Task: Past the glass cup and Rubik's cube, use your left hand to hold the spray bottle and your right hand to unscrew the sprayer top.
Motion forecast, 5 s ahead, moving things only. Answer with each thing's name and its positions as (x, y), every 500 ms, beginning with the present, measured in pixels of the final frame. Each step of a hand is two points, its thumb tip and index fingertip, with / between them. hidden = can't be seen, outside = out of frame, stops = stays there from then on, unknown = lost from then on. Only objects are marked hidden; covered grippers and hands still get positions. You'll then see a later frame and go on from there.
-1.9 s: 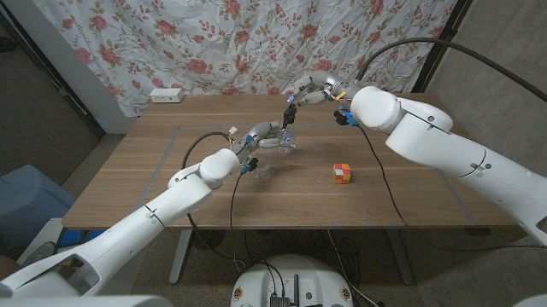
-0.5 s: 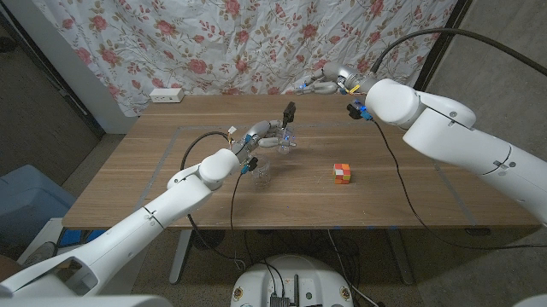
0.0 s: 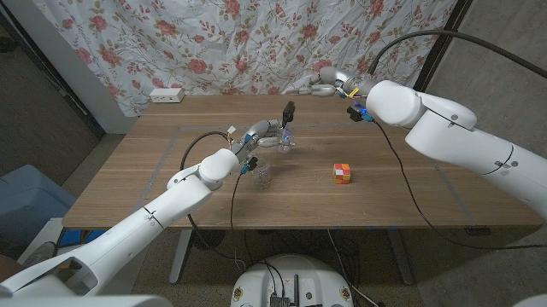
right robot hand: (292, 94)/(286, 92) (292, 96)/(285, 93) (287, 98)/(284, 93) (282, 100)/(282, 94) (280, 102)/(283, 94) (282, 107)/(285, 97) (285, 111)/(288, 99) (288, 114)/(292, 101) stops

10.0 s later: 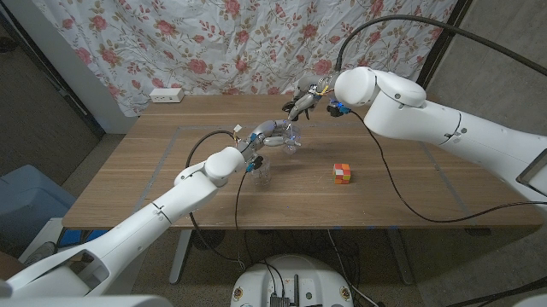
clear plastic spray bottle: (291, 140) (291, 139) (290, 138) (290, 137) (290, 137) (289, 136) (287, 134) (285, 134) (282, 133) (279, 132) (274, 131)
black sprayer top with tube: (295, 111) (296, 109) (298, 105) (300, 100) (303, 95) (304, 90) (307, 84) (309, 80) (310, 74) (312, 69) (315, 65)
left robot hand: (301, 145)/(294, 133) (300, 144)/(294, 132) (300, 144)/(294, 132) (300, 144)/(294, 132) (300, 143)/(294, 132) (299, 143)/(293, 131) (297, 142)/(291, 130) (296, 142)/(290, 130) (292, 141)/(287, 129) (288, 140)/(284, 128) (284, 140)/(279, 127)
right robot hand: (289, 119)/(292, 107) (290, 118)/(294, 106) (291, 114)/(296, 101) (292, 109)/(297, 97) (294, 104)/(299, 92) (296, 100)/(301, 87) (297, 94)/(303, 81) (297, 90)/(303, 76) (299, 83)/(305, 70) (301, 76)/(307, 65) (304, 72)/(309, 60)

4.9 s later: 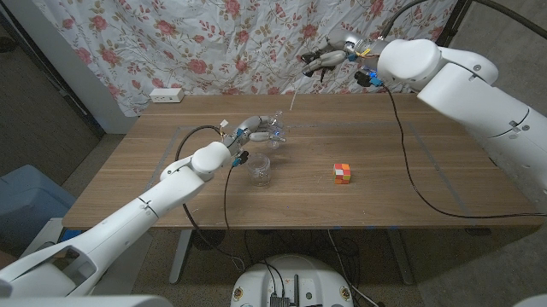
clear plastic spray bottle: (275, 131) (270, 129) (264, 127) (258, 125) (250, 127) (244, 130) (241, 133) (237, 137) (237, 142) (237, 146) (238, 147)
black sprayer top with tube: (315, 65) (319, 65) (323, 67) (327, 71) (330, 77) (333, 82) (335, 85) (336, 87) (337, 90) (338, 92) (340, 94)
left robot hand: (285, 140)/(280, 127) (280, 138)/(274, 125) (273, 136)/(269, 123) (267, 134)/(262, 122) (261, 133)/(256, 122) (257, 134)/(252, 123) (254, 136)/(250, 125) (250, 139)/(245, 129) (248, 143)/(244, 134) (249, 147)/(245, 138) (250, 148)/(246, 139)
right robot hand: (303, 72)/(309, 61) (307, 72)/(313, 60) (312, 73)/(317, 62) (316, 78)/(321, 67) (320, 83)/(325, 72) (323, 87)/(328, 77) (325, 90)/(330, 81) (326, 92)/(331, 83) (326, 94)/(331, 86) (328, 96)/(333, 88) (329, 98)/(334, 90)

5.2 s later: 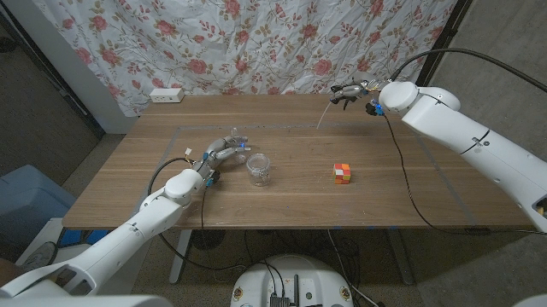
black sprayer top with tube: (340, 95) (341, 96) (341, 97) (341, 97) (342, 97) (342, 97) (341, 97) (342, 98) (343, 99) (343, 103) (343, 106)
left robot hand: (250, 148)/(247, 139) (250, 148)/(247, 136) (250, 148)/(246, 135) (250, 149)/(245, 134) (250, 151)/(242, 134) (248, 148)/(239, 132) (247, 143)/(238, 129) (245, 138)/(237, 125) (243, 133)/(235, 121) (239, 128)/(232, 119) (235, 124)/(230, 117)
right robot hand: (330, 99)/(335, 90) (331, 101)/(336, 92) (331, 101)/(336, 93) (332, 101)/(336, 93) (332, 101)/(337, 93) (332, 101)/(337, 93) (332, 101)/(336, 93) (332, 101)/(337, 93) (333, 103)/(338, 94) (334, 106)/(339, 98) (334, 109)/(339, 101)

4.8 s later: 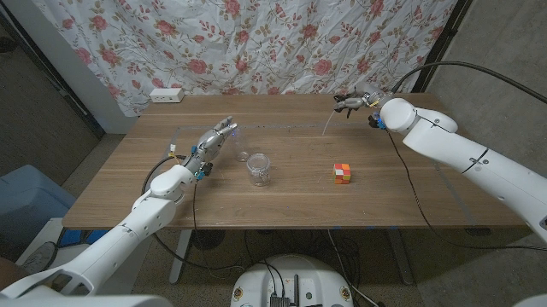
black sprayer top with tube: (344, 105) (343, 107) (342, 109) (341, 113) (340, 116) (339, 120) (338, 124) (336, 129) (335, 134) (333, 138) (332, 140)
left robot hand: (237, 125)/(231, 118) (232, 123)/(228, 117) (228, 121)/(226, 117) (225, 122)/(224, 118) stops
right robot hand: (334, 108)/(339, 100) (333, 110)/(338, 102) (332, 113)/(338, 105) (331, 116)/(337, 109) (331, 119)/(337, 112) (331, 123)/(336, 115) (331, 127)/(335, 119) (331, 130)/(335, 123) stops

